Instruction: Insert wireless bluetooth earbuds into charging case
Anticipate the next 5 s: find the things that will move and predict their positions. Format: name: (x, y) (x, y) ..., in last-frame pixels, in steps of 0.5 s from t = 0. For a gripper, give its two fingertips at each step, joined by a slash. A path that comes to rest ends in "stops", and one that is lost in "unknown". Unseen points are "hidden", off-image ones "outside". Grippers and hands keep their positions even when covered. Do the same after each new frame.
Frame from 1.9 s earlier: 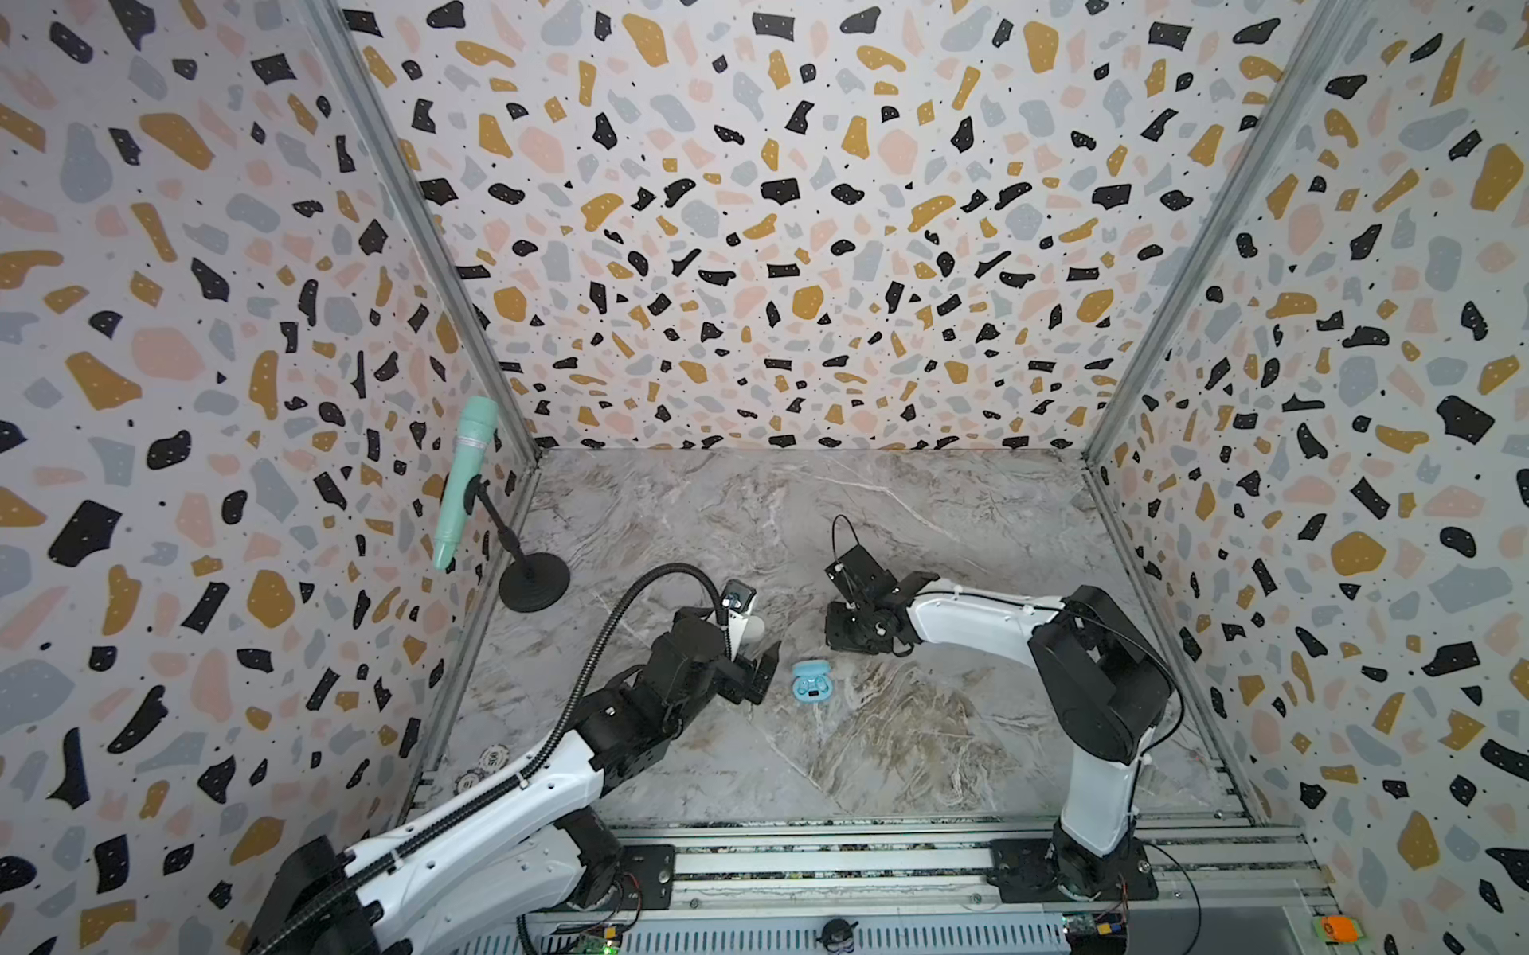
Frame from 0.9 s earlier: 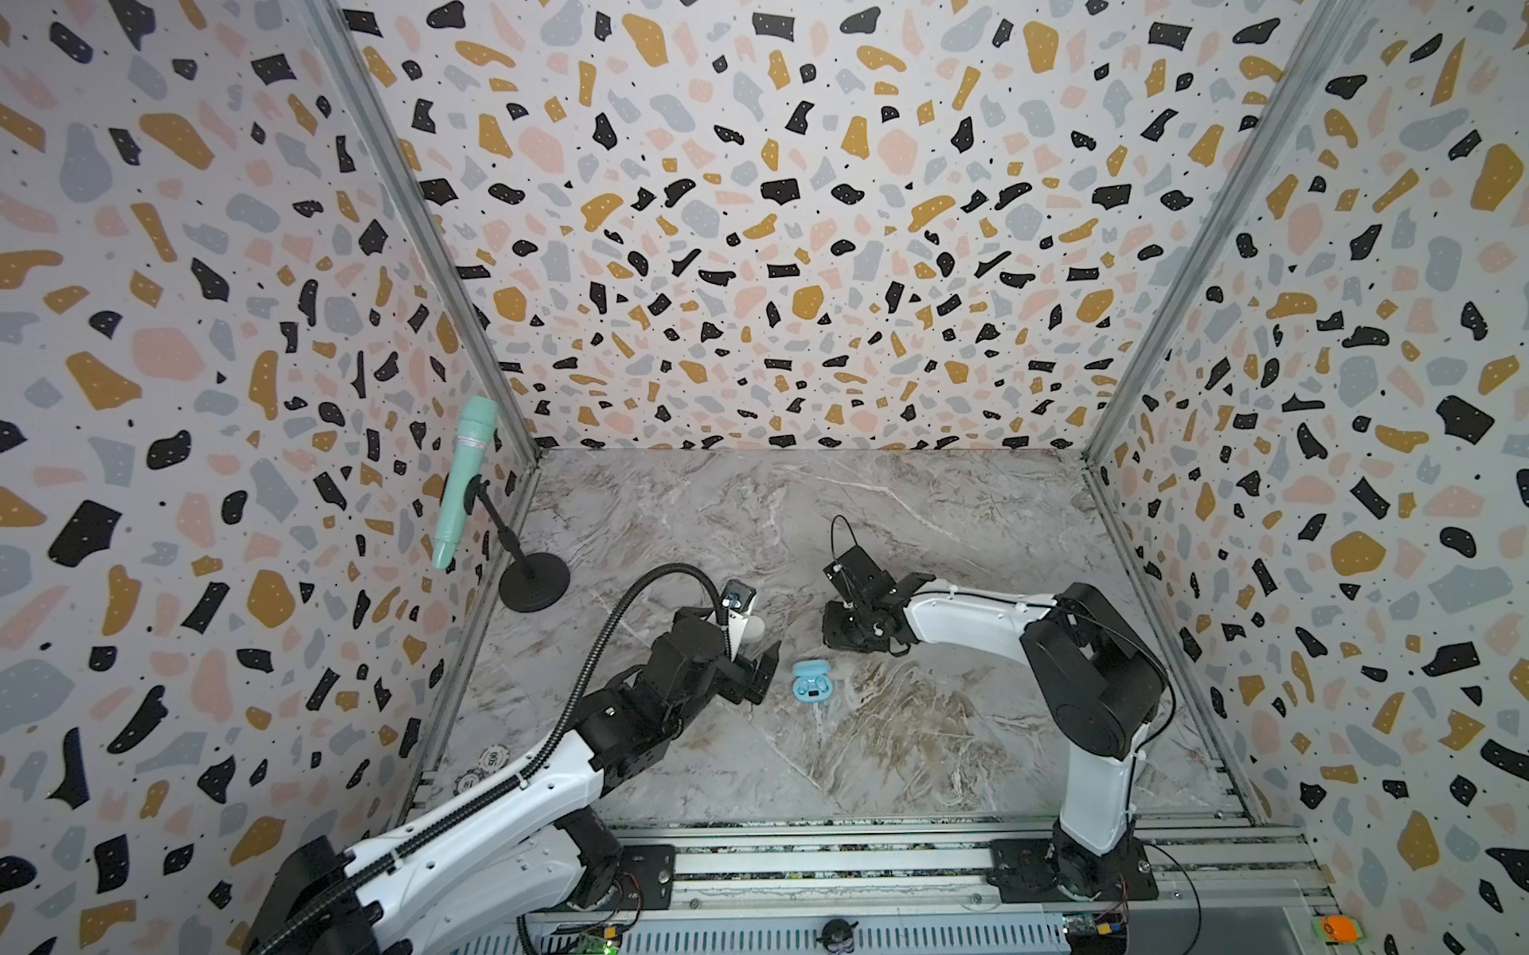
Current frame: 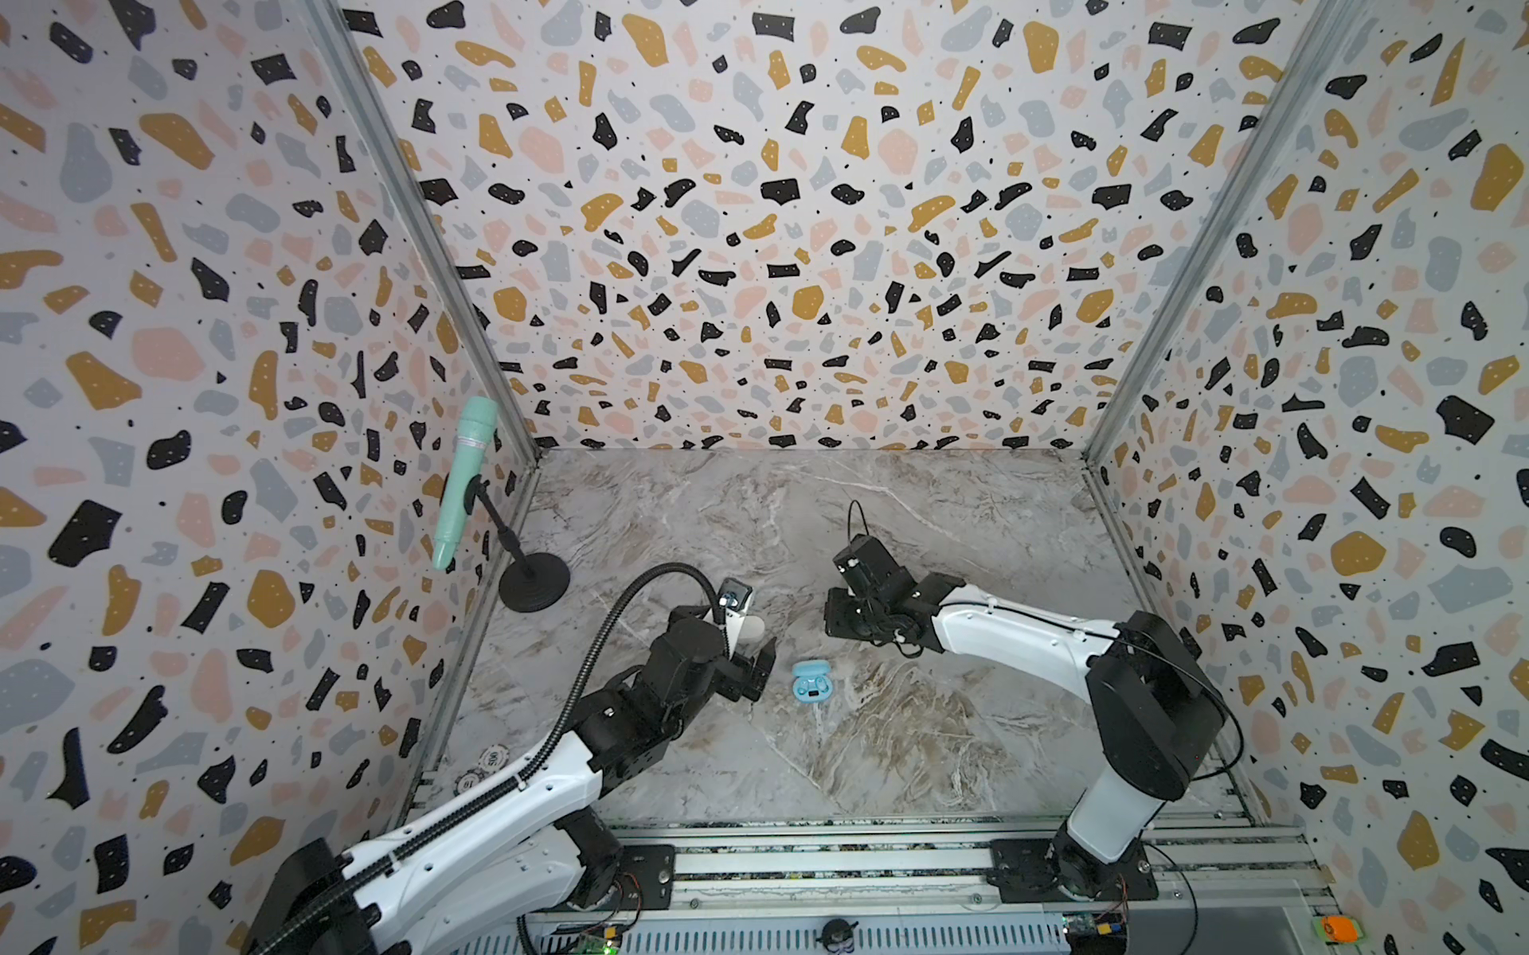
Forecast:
robot's left gripper: (713, 610)/(773, 641) (691, 602)/(755, 629) stops
robot's right gripper: (828, 618)/(836, 619) (824, 647)/(833, 647) (818, 687)/(827, 687) (809, 692)/(818, 692) (805, 680)/(814, 680) stops

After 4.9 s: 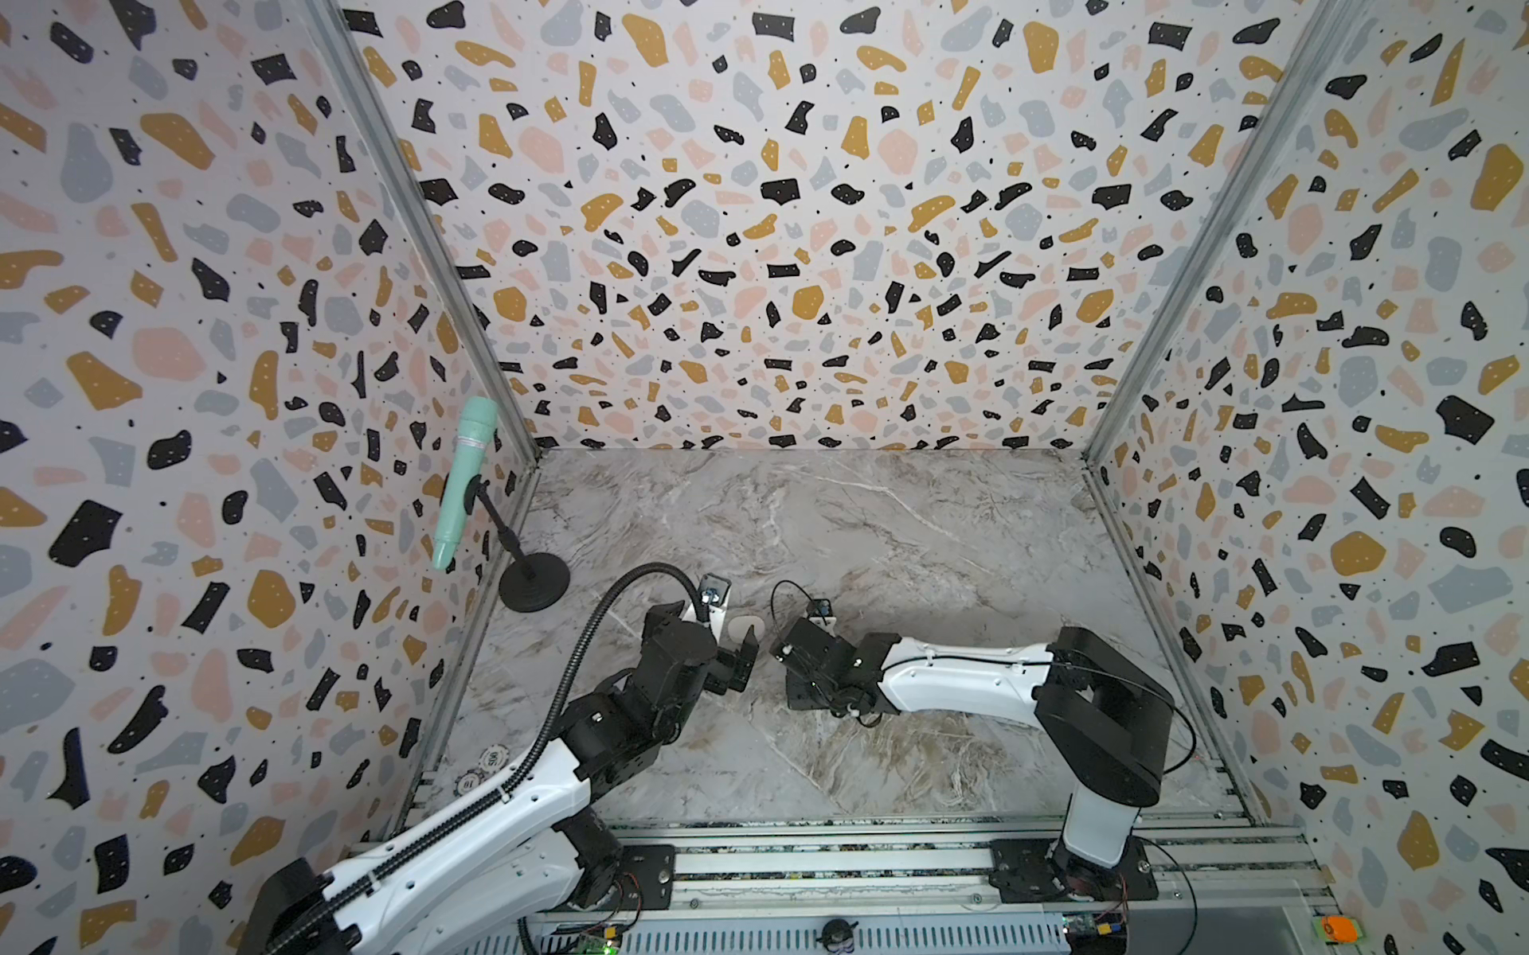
robot's left gripper: (685, 605)/(750, 630) (685, 605)/(750, 630) (687, 605)/(752, 630) (678, 594)/(746, 611) (719, 598)/(779, 633) (720, 618)/(775, 659) (714, 614)/(770, 654) stops
robot's right gripper: (799, 685)/(812, 684) (789, 676)/(816, 675) (780, 645)/(840, 639) (825, 599)/(878, 586) (816, 601)/(861, 583) (800, 614)/(841, 593) (787, 637)/(823, 616) (777, 661)/(812, 638) (771, 671)/(806, 646) (774, 679)/(809, 654) (772, 684)/(807, 658)

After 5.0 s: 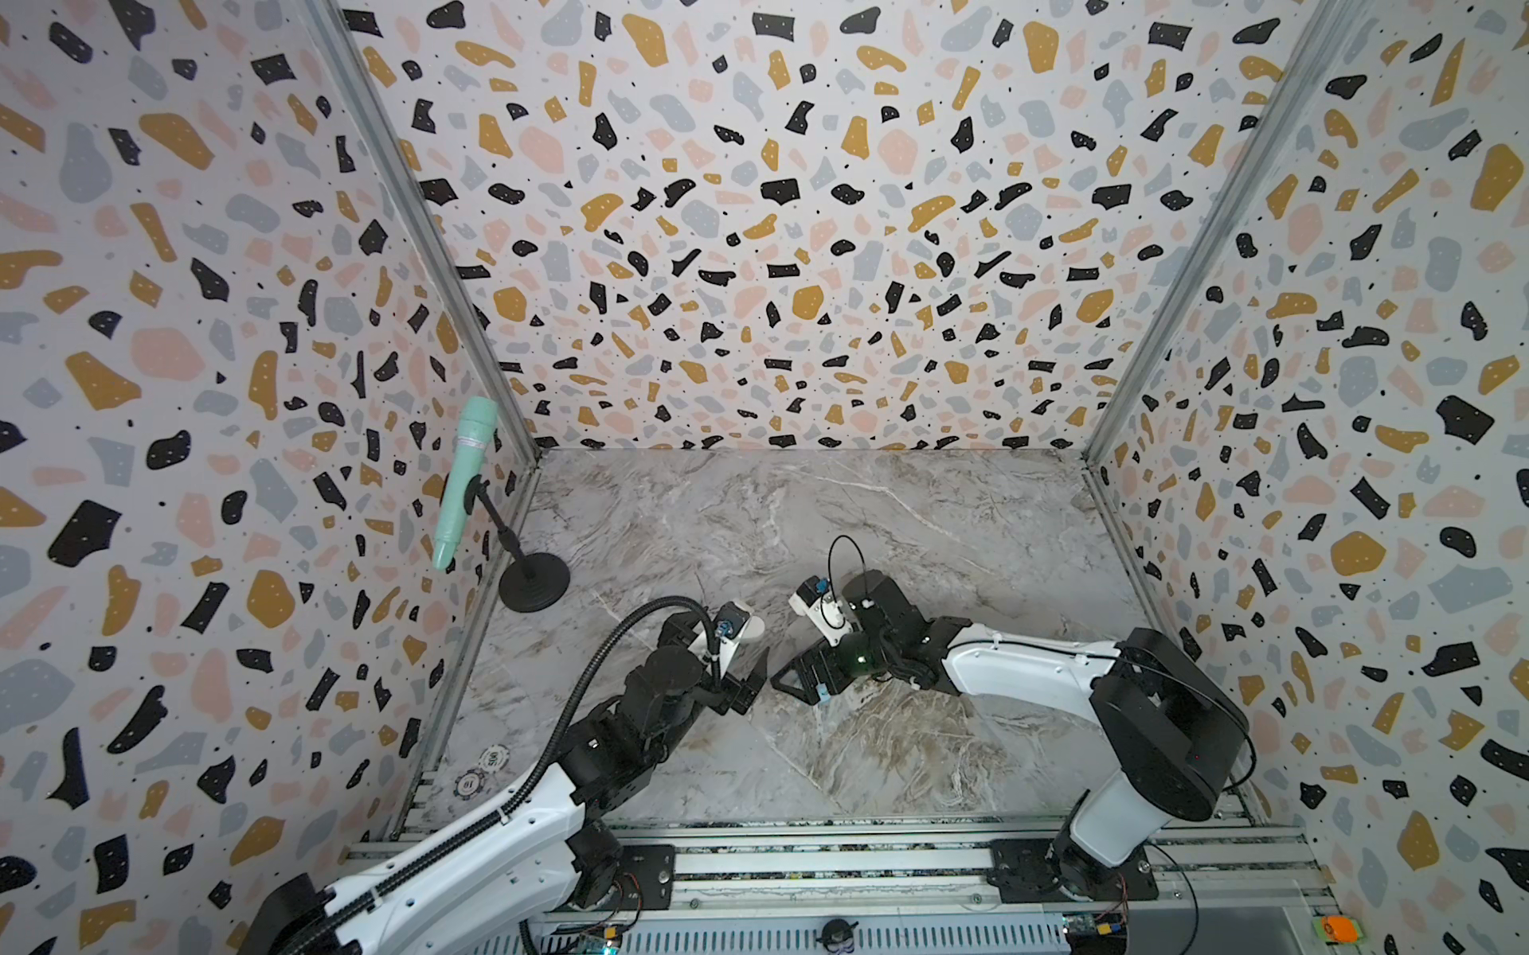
robot's left gripper: (709, 611)/(766, 650) (709, 611)/(766, 650) (709, 611)/(766, 650) (709, 611)/(766, 650) (709, 611)/(766, 650) (709, 611)/(766, 650) (709, 611)/(766, 650) (691, 603)/(753, 635) (657, 582)/(729, 588) (605, 588)/(675, 576) (574, 591)/(642, 573)
robot's right gripper: (772, 684)/(807, 658) (772, 689)/(807, 662) (773, 692)/(808, 664) (776, 695)/(810, 666) (775, 676)/(812, 649) (774, 687)/(810, 662) (775, 695)/(809, 667) (843, 577)/(883, 560) (898, 535)/(949, 523) (993, 547)/(1054, 555) (1003, 563)/(1064, 571)

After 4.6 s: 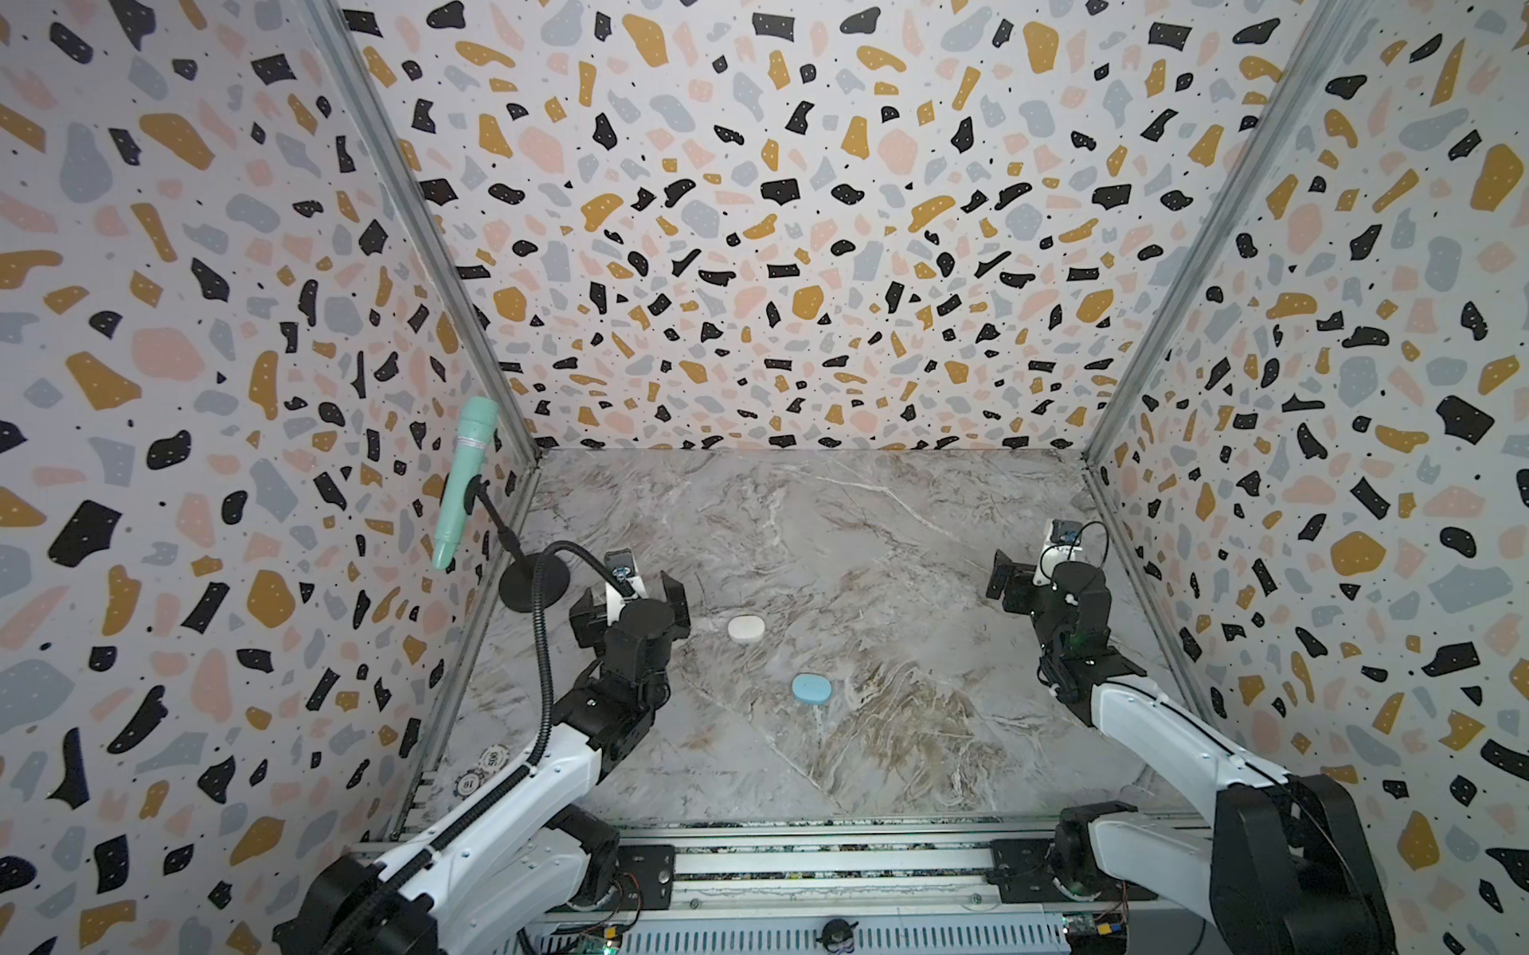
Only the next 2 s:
robot's left gripper: (593, 591)/(662, 576) (575, 590)/(642, 574) (561, 602)/(625, 583) stops
robot's right gripper: (1000, 553)/(1061, 562) (1000, 562)/(1061, 568) (1009, 582)/(1068, 590) (1004, 578)/(1063, 583) (996, 589)/(1056, 591)

